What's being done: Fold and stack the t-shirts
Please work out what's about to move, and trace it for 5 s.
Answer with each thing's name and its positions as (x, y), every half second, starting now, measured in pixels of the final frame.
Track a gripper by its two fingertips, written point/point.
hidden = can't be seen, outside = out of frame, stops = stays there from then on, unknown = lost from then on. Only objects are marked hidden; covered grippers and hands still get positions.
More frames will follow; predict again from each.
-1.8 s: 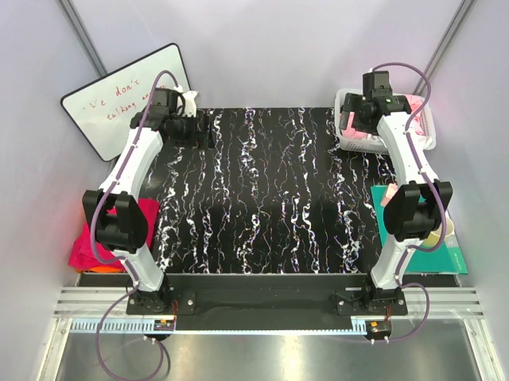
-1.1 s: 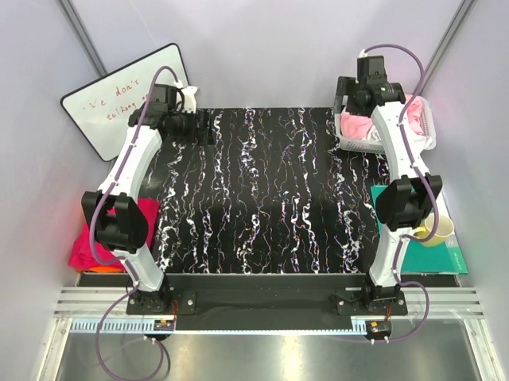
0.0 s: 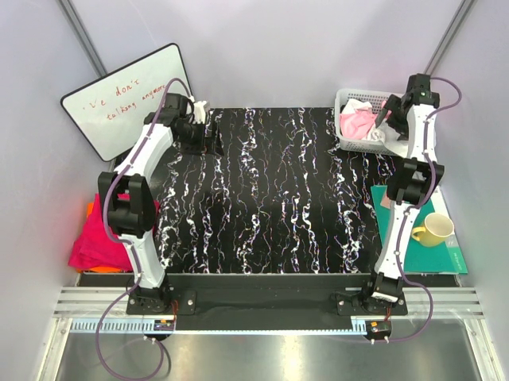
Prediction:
white t-shirt: (387, 132) (385, 129) (387, 118) (377, 107) (347, 114) (290, 152) (254, 191) (288, 192) (292, 194) stops
pink t-shirt: (374, 121) (374, 121) (378, 113) (383, 112) (385, 118) stops
robot's left gripper: (202, 154)/(223, 154) (201, 154)/(222, 154) (200, 152)/(222, 152) (198, 144)/(220, 144) (194, 140)/(217, 139) (187, 139)/(211, 137) (181, 140)/(206, 139) (199, 150)/(222, 151) (217, 161)/(238, 162) (221, 170)/(241, 171) (221, 176)/(241, 177)
robot's right gripper: (378, 128)/(397, 139) (381, 140)/(381, 140) (384, 108)/(384, 108) (390, 61)/(390, 61) (370, 42)/(370, 42) (274, 111)/(274, 111) (274, 146)/(274, 146) (331, 178)/(332, 178) (331, 175)/(355, 173) (339, 203)/(359, 206) (349, 192)/(366, 205)

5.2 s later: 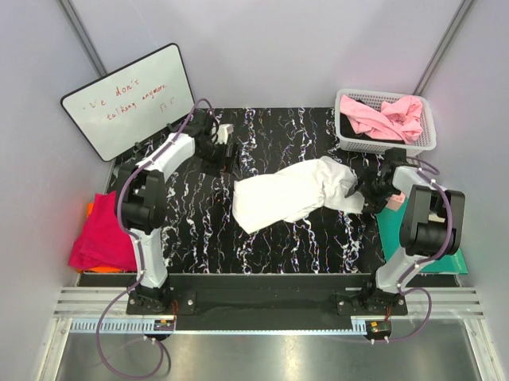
white t-shirt: (293, 194) (294, 193) (294, 193) (294, 193) (294, 193) (296, 192) (297, 191) (300, 188) (302, 186) (289, 162) (275, 138)
small pink cube: (394, 198) (396, 196) (396, 195) hidden hidden hidden (400, 179) stops
robot's left gripper: (221, 176)/(241, 177) (221, 176)/(241, 176) (222, 177)/(242, 178) (223, 179)/(244, 180) (225, 181)/(244, 182) (238, 191)/(257, 198) (254, 208)/(268, 219) (252, 223)/(262, 234) (248, 219)/(248, 219) (230, 151)/(230, 151) (198, 108)/(198, 108)
robot's right gripper: (347, 196)/(362, 210) (356, 197)/(369, 209) (353, 188)/(367, 202) (355, 212)/(369, 227) (360, 202)/(368, 210) (361, 201)/(361, 201) (376, 148)/(376, 148) (379, 123)/(379, 123) (372, 130)/(372, 130) (370, 124)/(370, 124) (377, 86)/(377, 86)

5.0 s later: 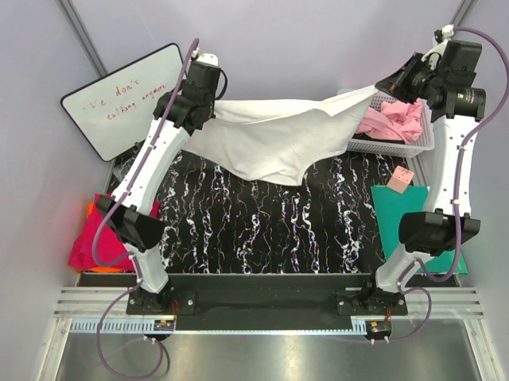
white t-shirt: (274, 137) (271, 147) (269, 157) (275, 168) (264, 176) (257, 175) (251, 170) (250, 169) (250, 172) (254, 183) (259, 193)
robot's left gripper: (198, 108)/(198, 108) (211, 167)/(211, 167) (194, 117)/(194, 117) (169, 115)/(169, 115) (203, 147)/(203, 147) (183, 134)/(207, 128) (180, 151)/(200, 145) (177, 179)/(198, 172) (188, 175)/(188, 175) (188, 205)/(188, 205) (175, 217)/(195, 210)
robot's right gripper: (377, 86)/(377, 86) (364, 125)/(364, 125) (366, 111)/(366, 111) (407, 107)/(407, 107) (341, 117)/(341, 117) (310, 117)/(320, 120) (310, 133)/(323, 138) (311, 190)/(321, 196) (304, 189)/(304, 189) (322, 207)/(322, 207) (330, 200)/(348, 202)

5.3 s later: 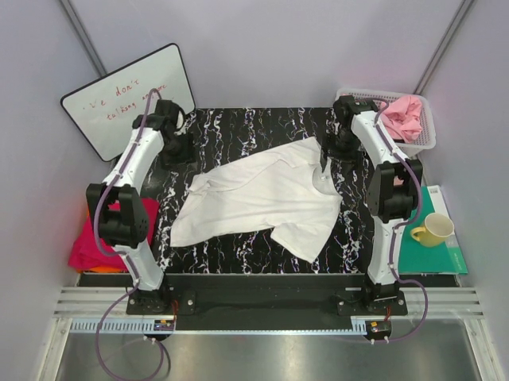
robot's left gripper: (179, 172)/(196, 169) (193, 181)/(207, 182) (199, 171)/(199, 171) (169, 168)/(193, 163) (192, 169)/(216, 167) (190, 174)/(214, 174) (189, 176)/(213, 175) (189, 179)/(213, 179) (188, 179)/(212, 179) (187, 178)/(211, 179) (186, 170)/(210, 171)
robot's right gripper: (324, 172)/(345, 175) (308, 176)/(326, 181) (308, 183)/(321, 187) (311, 187)/(324, 190) (302, 152)/(314, 156) (307, 153)/(318, 158) (310, 153)/(321, 158) (313, 153)/(325, 157) (316, 148)/(320, 149) (311, 149)/(322, 152) (314, 153)/(314, 153)

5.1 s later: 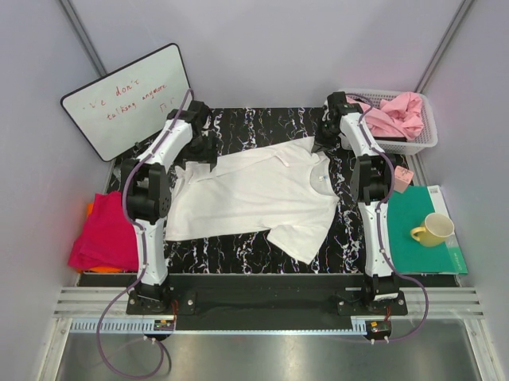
white t-shirt: (254, 198) (254, 198) (254, 198) (253, 197) (252, 196) (251, 195) (246, 186) (250, 174) (237, 188) (175, 210) (183, 197)
robot's left gripper: (186, 169)/(210, 170) (187, 170)/(210, 173) (195, 175)/(212, 179) (201, 179)/(203, 179) (195, 176)/(206, 179) (200, 173)/(200, 173) (172, 134)/(172, 134) (162, 131)/(162, 131) (117, 142)/(117, 142) (178, 149)/(178, 149) (202, 117)/(202, 117)
robot's right gripper: (313, 153)/(313, 153) (311, 155)/(311, 155) (312, 144)/(312, 144) (311, 144)/(311, 144) (311, 144)/(311, 144) (310, 146)/(310, 146) (317, 117)/(317, 117) (341, 100)/(341, 100) (392, 125)/(392, 125) (312, 151)/(321, 152) (264, 159)/(272, 160)

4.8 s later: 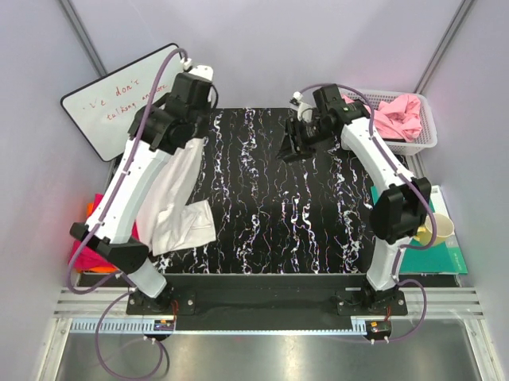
white t-shirt: (173, 200) (200, 191) (200, 193) (200, 194) (200, 194) (209, 185) (235, 159) (263, 148) (255, 169) (248, 201) (245, 214)
robot's left gripper: (199, 125)/(199, 125) (171, 121)/(171, 121) (171, 143)/(171, 143) (173, 142)/(173, 142) (173, 145)/(173, 145) (173, 146)/(173, 146) (168, 137)/(168, 137) (162, 119)/(162, 119) (149, 122)/(149, 122) (181, 126)/(181, 126) (193, 153)/(193, 153)
robot's right gripper: (276, 160)/(284, 161) (245, 178)/(253, 181) (237, 184)/(246, 186) (235, 203)/(246, 202) (227, 197)/(236, 197) (230, 197)/(230, 197) (293, 109)/(293, 109) (324, 91)/(324, 91) (363, 114)/(363, 114) (312, 130)/(312, 130) (298, 131)/(298, 131)

